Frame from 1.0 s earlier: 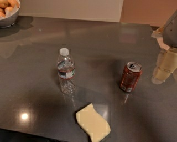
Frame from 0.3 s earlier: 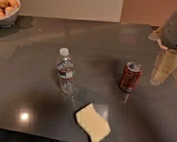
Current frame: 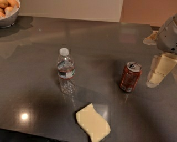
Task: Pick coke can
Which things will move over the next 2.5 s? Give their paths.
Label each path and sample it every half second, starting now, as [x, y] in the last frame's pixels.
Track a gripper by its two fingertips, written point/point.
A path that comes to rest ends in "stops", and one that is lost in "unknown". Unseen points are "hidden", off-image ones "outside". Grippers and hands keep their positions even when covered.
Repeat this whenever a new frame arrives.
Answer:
red coke can: [131, 77] [131, 77] [131, 77] [130, 77] [131, 78] [134, 71]
robot gripper: [144, 42]/[150, 85] [136, 48]/[143, 90] [131, 54]/[139, 94] [127, 62]/[134, 91] [127, 67]/[130, 84] [130, 58]/[132, 76]

